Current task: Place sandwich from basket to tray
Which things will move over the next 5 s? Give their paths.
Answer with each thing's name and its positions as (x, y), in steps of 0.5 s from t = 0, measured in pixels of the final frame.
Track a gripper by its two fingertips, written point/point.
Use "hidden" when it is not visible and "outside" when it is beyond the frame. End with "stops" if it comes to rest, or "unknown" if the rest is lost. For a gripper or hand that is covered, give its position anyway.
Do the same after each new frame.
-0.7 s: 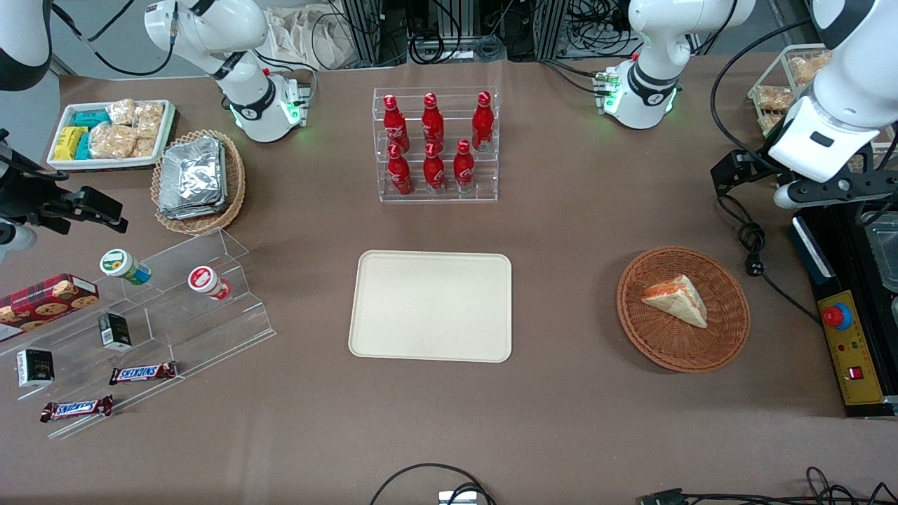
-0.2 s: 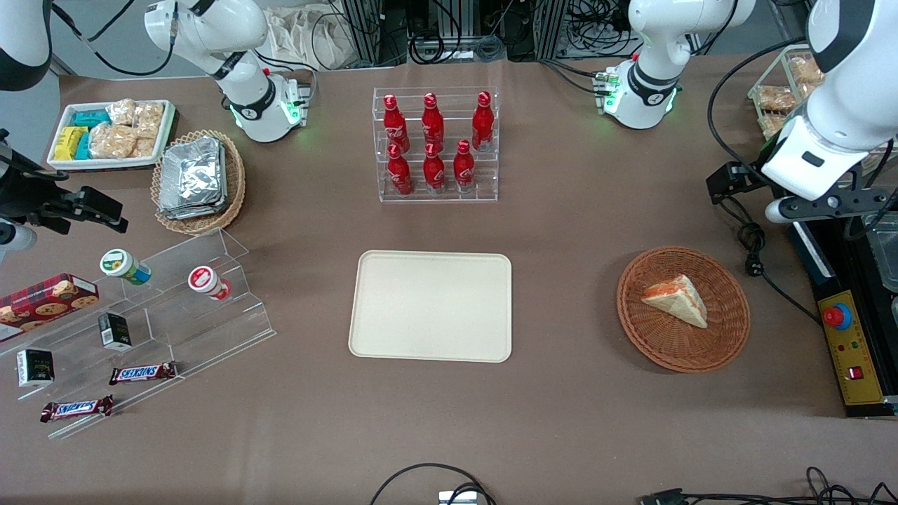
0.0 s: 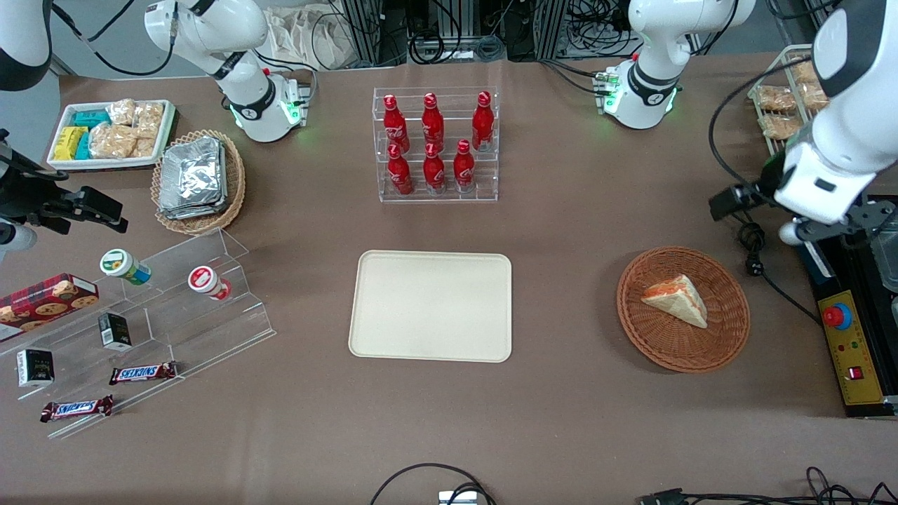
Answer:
triangular sandwich: (678, 300) (678, 300) (678, 300) (678, 300) (678, 300) (668, 287) (644, 268) (573, 261) (530, 270) (507, 292) (494, 304)
gripper: (715, 214)/(767, 201) (717, 287)/(739, 248) (690, 317)/(696, 277) (681, 310)/(688, 271) (674, 300)/(680, 274) (672, 284)/(676, 274) (648, 253)/(653, 248) (567, 220)/(574, 217) (509, 249)/(515, 248) (497, 277)/(502, 275) (492, 284)/(498, 283)

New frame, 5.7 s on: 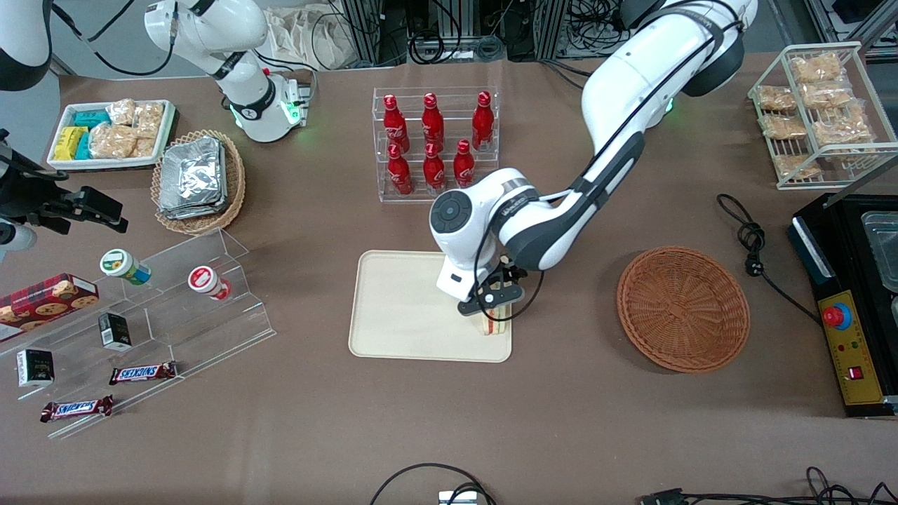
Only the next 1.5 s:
gripper: (478, 296)/(515, 284) (534, 286)/(579, 273) (601, 262)/(649, 252) (677, 226)/(729, 224)

